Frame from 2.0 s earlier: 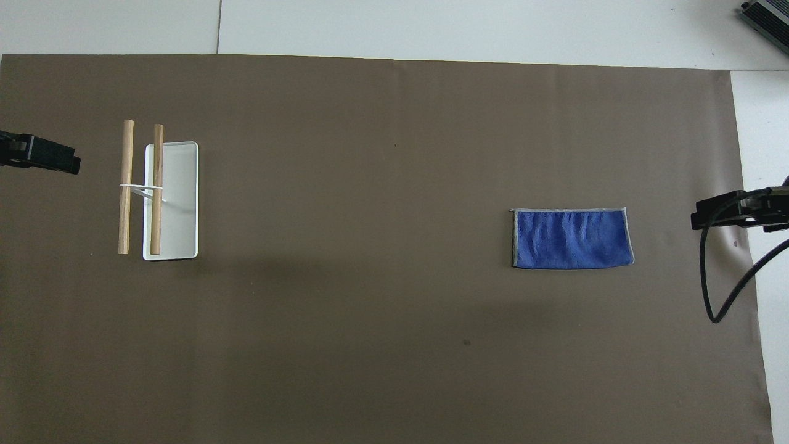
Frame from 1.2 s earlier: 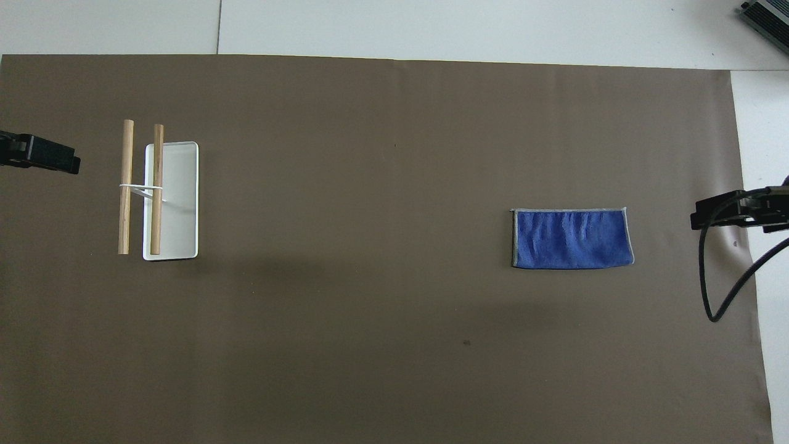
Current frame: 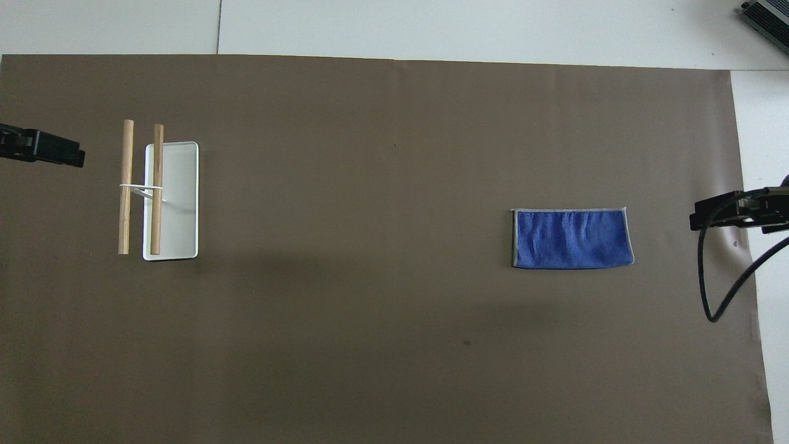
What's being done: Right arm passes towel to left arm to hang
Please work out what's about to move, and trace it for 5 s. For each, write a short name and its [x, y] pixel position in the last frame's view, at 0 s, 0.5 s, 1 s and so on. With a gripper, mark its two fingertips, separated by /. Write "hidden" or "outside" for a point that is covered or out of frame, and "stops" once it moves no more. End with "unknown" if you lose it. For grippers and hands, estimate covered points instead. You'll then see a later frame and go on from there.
blue towel: [573, 238] [573, 238] [573, 238] [573, 238] [573, 238] [573, 238] [573, 238] [573, 238] [572, 235] [558, 217] [534, 185]
robot's left gripper: [76, 158]/[7, 149] [58, 161]/outside [45, 162]/outside [46, 162]/outside [50, 168]/outside [53, 172]/outside [58, 173]/outside [46, 173]/outside [46, 173]/outside [45, 173]/outside [49, 173]/outside
robot's right gripper: [763, 225]/[696, 222] [764, 218]/[696, 215] [764, 218]/[696, 215] [754, 205]/[688, 202] [677, 183]/[621, 185] [625, 208]/[579, 209] [617, 224]/[574, 227] [603, 230]/[563, 234] [587, 231]/[574, 232] [573, 210]/[572, 210] [547, 172]/[546, 172]

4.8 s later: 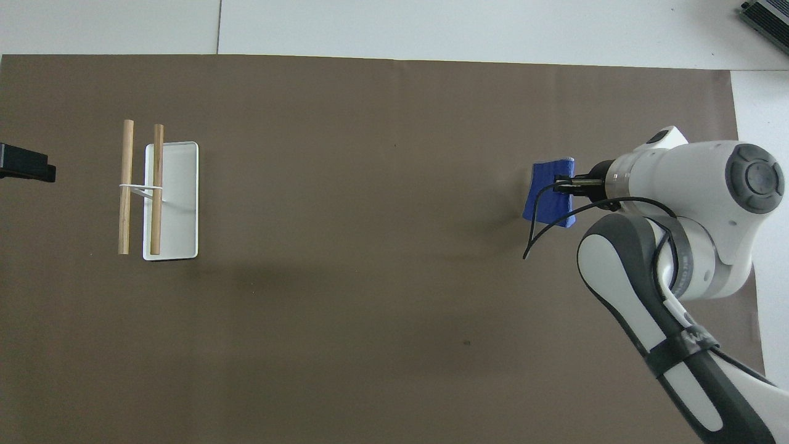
blue towel: [551, 192] [497, 170] [421, 157] [352, 153] [318, 152] [316, 151] [314, 152] [310, 155] [308, 155] [304, 162] [248, 164]
robot's left gripper: [46, 173]/outside [52, 175]/outside [83, 148]/[43, 195] [131, 111]/[128, 171] [190, 101]/[200, 160] [225, 102]/[239, 159] [255, 114]/[270, 167] [275, 127]/[284, 165] [276, 140]/[277, 148] [266, 141]/[265, 142] [217, 129]/[217, 131]
robot's right gripper: [561, 186]/[559, 186] [517, 158]/[516, 157] [435, 142]/[434, 141] [368, 140]/[368, 138] [342, 138]/[342, 136] [342, 137]/[342, 134] [339, 138]/[340, 135] [332, 143]/[332, 141] [333, 143]/[333, 141] [333, 145]/[334, 140] [386, 157]/[380, 119]

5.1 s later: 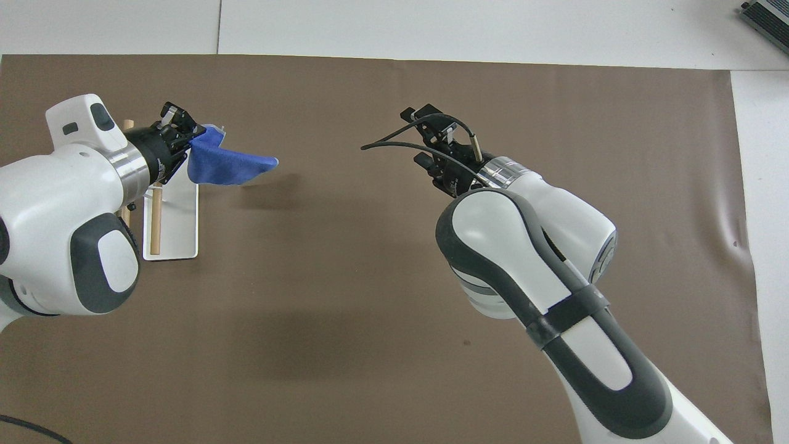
blue towel: [226, 162] [184, 161] [138, 149] [102, 164] [119, 170] [131, 174] [140, 180] [144, 180] [152, 183] stops
robot's left gripper: [199, 128]/[199, 129] [154, 128]/[154, 129] [73, 137]/[73, 138] [25, 147]/[25, 149] [47, 154]/[47, 155] [67, 150]/[67, 151] [89, 151]/[89, 152] [98, 149]/[97, 152] [82, 112]/[68, 153] [68, 105]/[39, 142] [68, 157]/[16, 177]
robot's right gripper: [415, 154]/[404, 114] [494, 131]/[461, 112] [557, 128]/[513, 131] [616, 149]/[567, 153] [649, 182]/[598, 175] [698, 190]/[643, 179] [748, 203]/[683, 199] [749, 216]/[683, 211] [741, 218]/[676, 212] stops

